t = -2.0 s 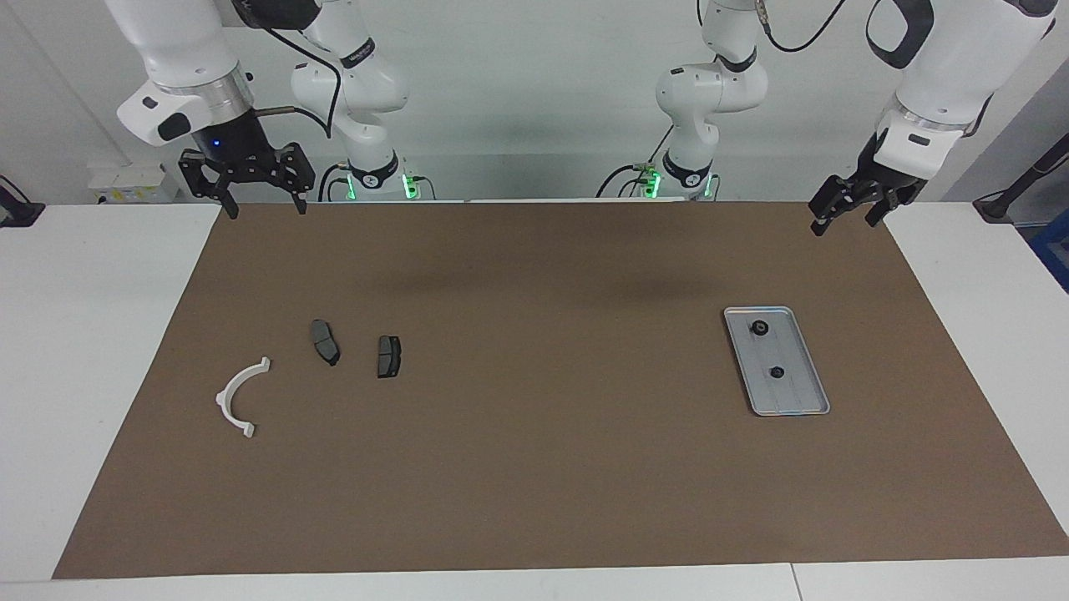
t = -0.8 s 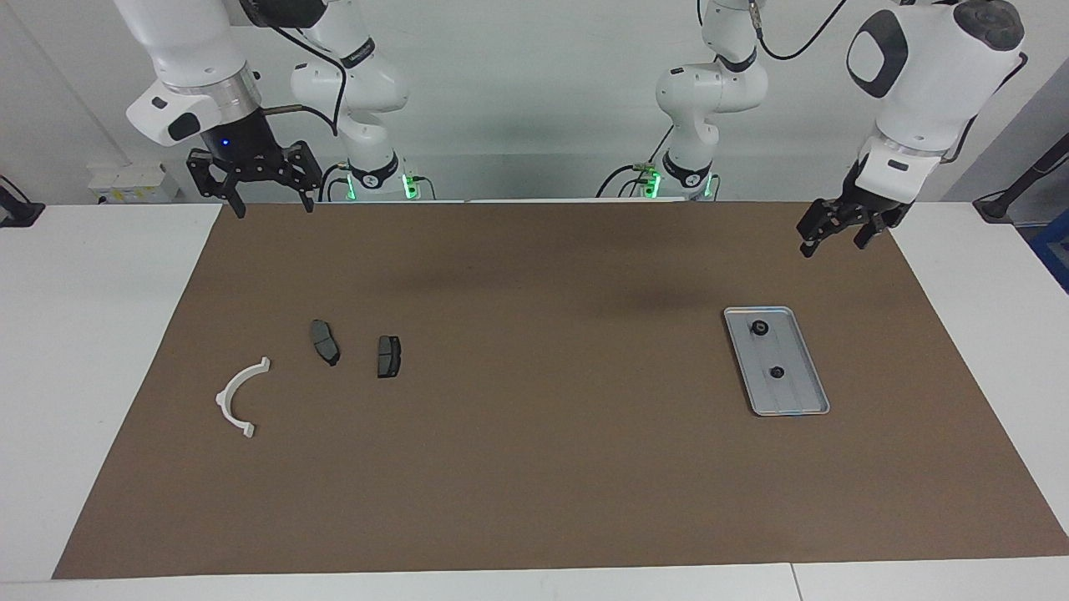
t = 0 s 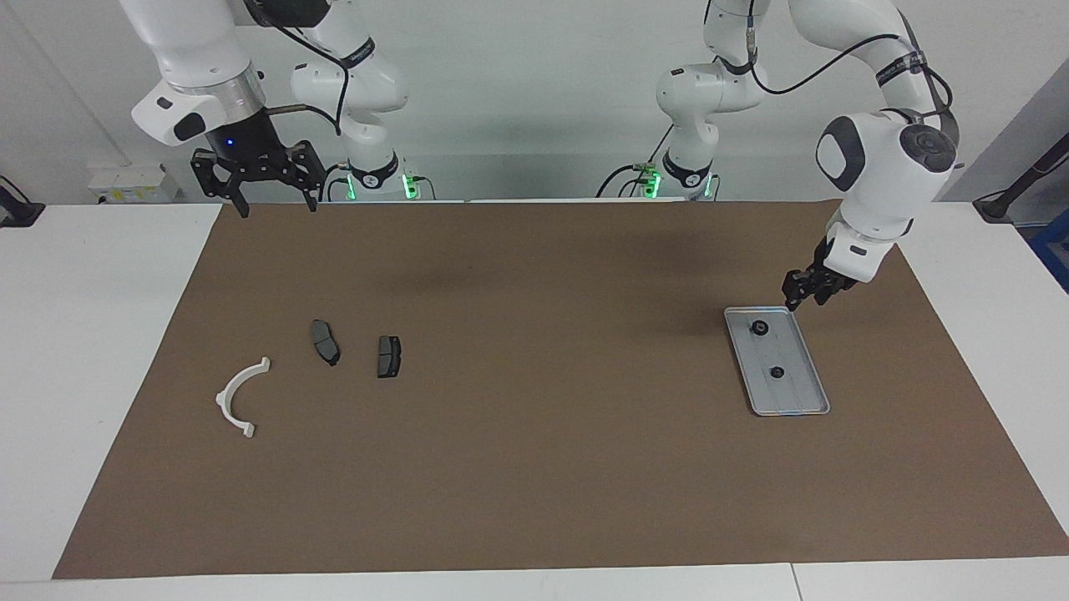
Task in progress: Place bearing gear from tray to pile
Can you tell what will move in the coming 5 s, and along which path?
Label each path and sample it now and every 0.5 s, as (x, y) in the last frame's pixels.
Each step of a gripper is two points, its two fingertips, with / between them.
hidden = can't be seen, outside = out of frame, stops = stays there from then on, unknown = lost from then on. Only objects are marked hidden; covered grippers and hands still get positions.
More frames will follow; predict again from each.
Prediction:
larger black bearing gear: (760, 327) (760, 327) (760, 327) (760, 327) (760, 327) (758, 328) (757, 329) (716, 330) (577, 330) (558, 339) (558, 339)
robot's left gripper: (793, 308)/(820, 302) (771, 324)/(795, 318) (756, 331)/(781, 323) (749, 336)/(773, 330) (749, 337)/(772, 331) (749, 337)/(769, 331) (753, 337)/(767, 333) (688, 343)/(702, 336) (558, 345)/(571, 336) stops
robot's right gripper: (249, 213)/(312, 207) (249, 213)/(312, 207) (250, 212)/(313, 206) (264, 211)/(326, 205) (347, 224)/(406, 223) (400, 262)/(450, 272) (426, 287)/(472, 302) (426, 287)/(472, 303) (427, 287)/(472, 303) (382, 303)/(430, 316) (383, 306)/(432, 317)

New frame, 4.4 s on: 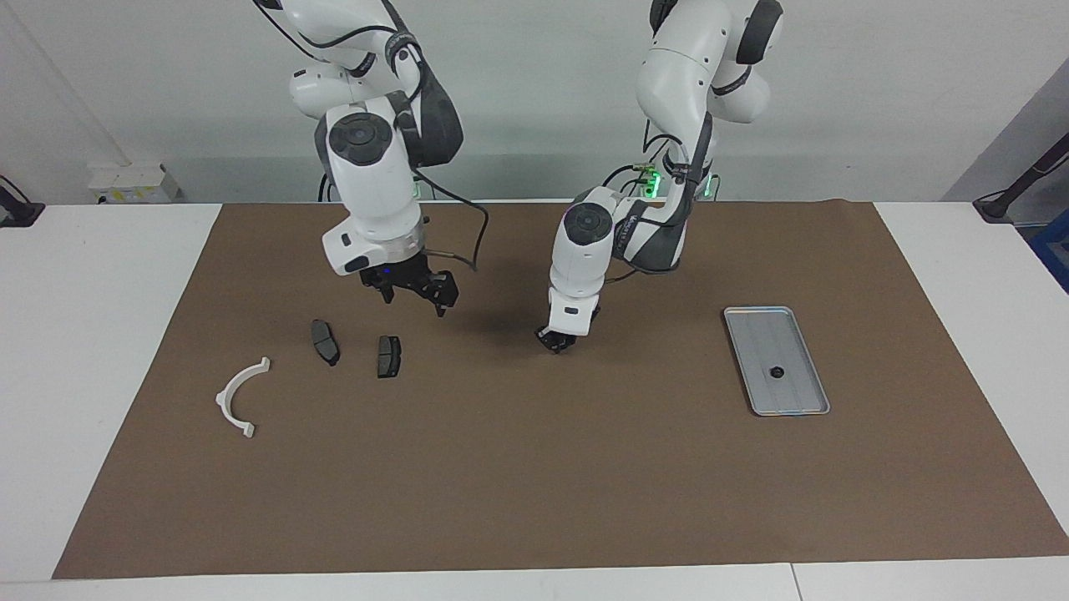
robot's left gripper: (555, 352)/(568, 344) (552, 350)/(566, 341) (580, 350)/(616, 329) (711, 346)/(751, 330) (767, 370)/(800, 361) (777, 379)/(803, 373) (769, 377)/(794, 371) (769, 377)/(793, 372) (771, 378)/(792, 373) stops
robot's right gripper: (393, 300)/(441, 312) (383, 306)/(432, 317) (384, 305)/(432, 318) (455, 293)/(496, 314) (508, 305)/(546, 329) (535, 334)/(571, 358) (543, 335)/(580, 358) (547, 332)/(583, 353) (546, 332)/(578, 351) (550, 336)/(571, 348) (551, 339)/(564, 347)

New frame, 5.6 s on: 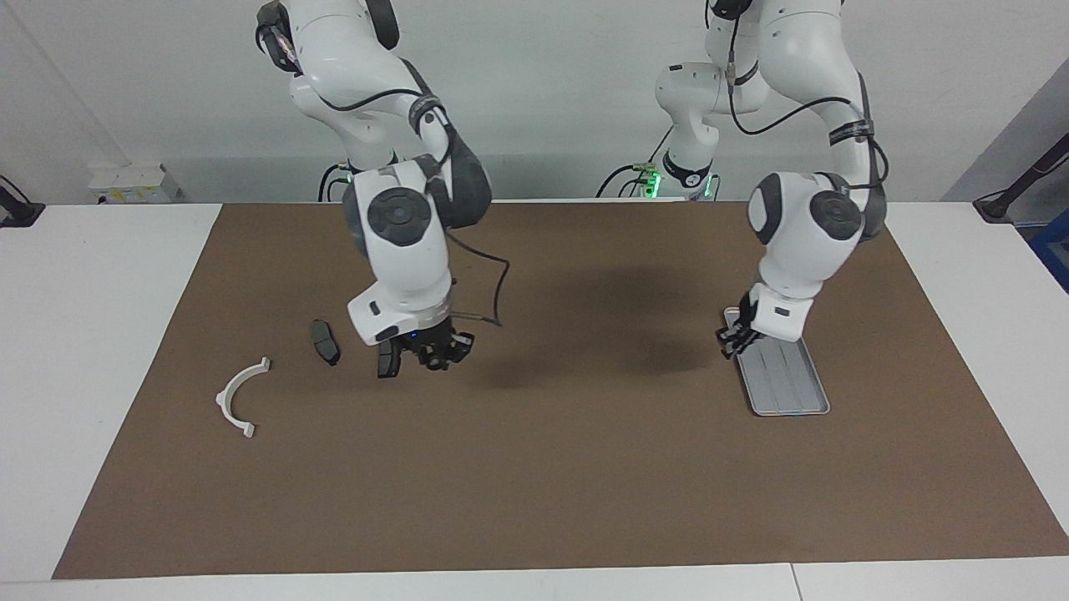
larger black bearing gear: (434, 361) (346, 400) (352, 420) (354, 429) stops
smaller black bearing gear: (732, 349) (576, 330) (573, 348) stops
robot's left gripper: (731, 357)/(741, 353) (571, 338)/(581, 333) (565, 363)/(574, 358) (568, 363)/(576, 358) (579, 369)/(608, 349) (730, 294)/(768, 272) (779, 253)/(822, 235) (788, 255)/(831, 238) (785, 261)/(829, 245) (784, 259)/(828, 244) (787, 244)/(834, 232)
robot's right gripper: (429, 360)/(448, 364) (338, 403)/(357, 404) (347, 425)/(365, 425) (346, 430)/(364, 431) (342, 410)/(387, 411) (438, 341)/(484, 358) (508, 311)/(549, 332) (535, 329)/(574, 350) (550, 338)/(590, 357) (551, 347)/(591, 365) (555, 354)/(593, 370)

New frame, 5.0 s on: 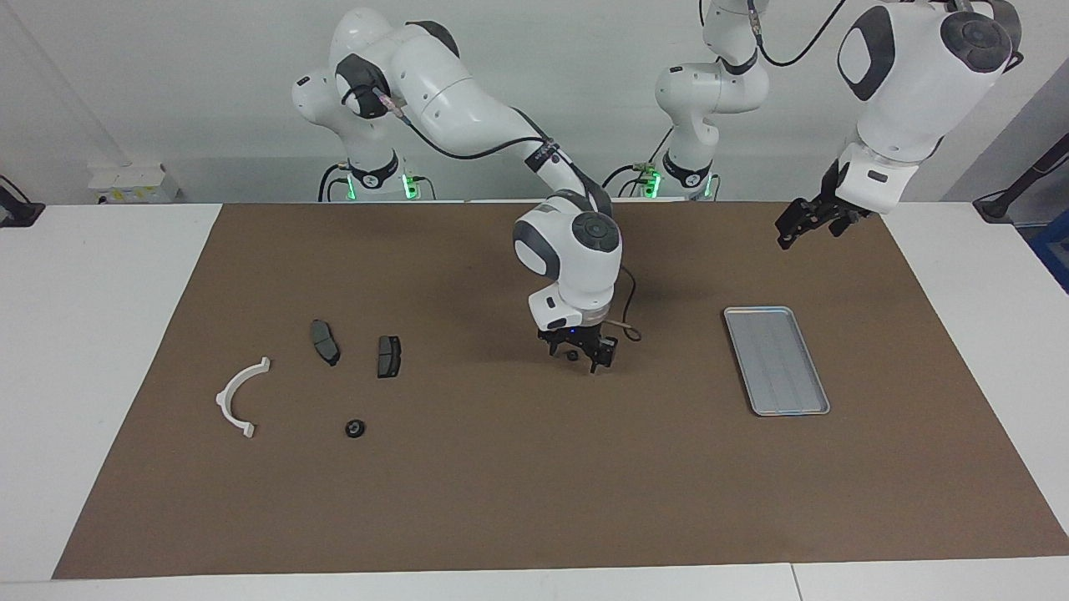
smaller black bearing gear: (571, 356) (571, 356) (571, 356) (571, 356) (510, 374) (375, 410) (307, 431) stops
robot's right gripper: (555, 354)/(593, 370) (555, 355)/(588, 370) (562, 356)/(585, 367) (569, 358)/(579, 363) (477, 383)/(489, 386) (334, 420)/(347, 419) (290, 441)/(303, 439) (294, 440)/(309, 438) (270, 376)/(328, 367) (245, 271)/(312, 263) (244, 224)/(311, 217)

